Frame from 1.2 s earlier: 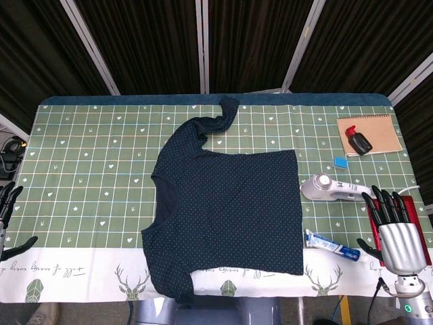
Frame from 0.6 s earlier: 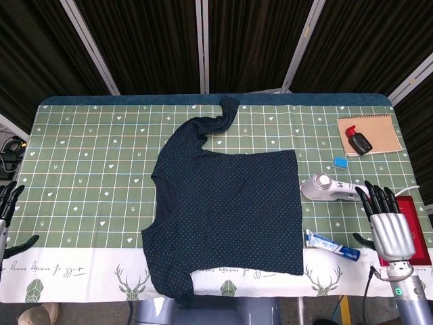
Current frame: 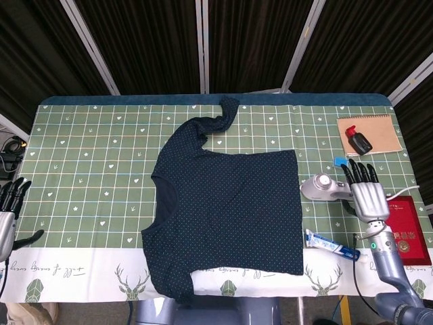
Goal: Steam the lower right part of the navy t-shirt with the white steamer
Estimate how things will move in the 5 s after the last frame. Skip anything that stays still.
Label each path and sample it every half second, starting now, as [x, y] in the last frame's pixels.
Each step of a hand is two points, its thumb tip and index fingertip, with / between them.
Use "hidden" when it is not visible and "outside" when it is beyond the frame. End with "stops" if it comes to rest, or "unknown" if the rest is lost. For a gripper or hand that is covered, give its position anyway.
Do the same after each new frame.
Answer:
white handheld steamer: [334, 189] [334, 189] [334, 189] [335, 186] [336, 182] [297, 180] [241, 203] [235, 225] [250, 222] [272, 216] [266, 226]
right hand: [342, 199]/[342, 165] [342, 195]/[340, 161] [343, 192]/[340, 158] [342, 190]/[339, 162] [340, 188]/[338, 167] [306, 183]/[298, 160] [250, 201]/[237, 183] [243, 223]/[228, 206] [258, 221]/[242, 205] [280, 217]/[265, 200] [274, 226]/[259, 210]

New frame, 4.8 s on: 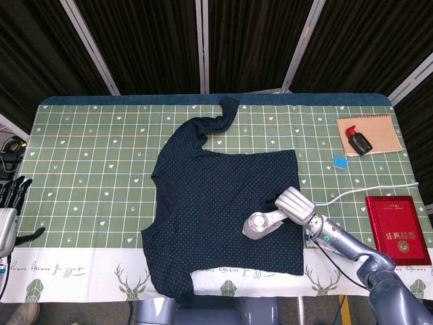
white handheld steamer: [274, 219] [254, 236] [259, 234] [278, 221] [269, 231] [260, 239] [279, 224] [300, 204] [327, 176] [331, 180] [331, 180]
right hand: [282, 220]/[267, 203] [262, 235]/[246, 220] [267, 233]/[252, 217] [286, 222]/[270, 206] [277, 231]/[261, 215] [268, 238]/[252, 222] [287, 225]/[272, 207] [307, 205]/[296, 186] [332, 179]/[325, 160] [336, 186]/[325, 145] [335, 208]/[325, 163]

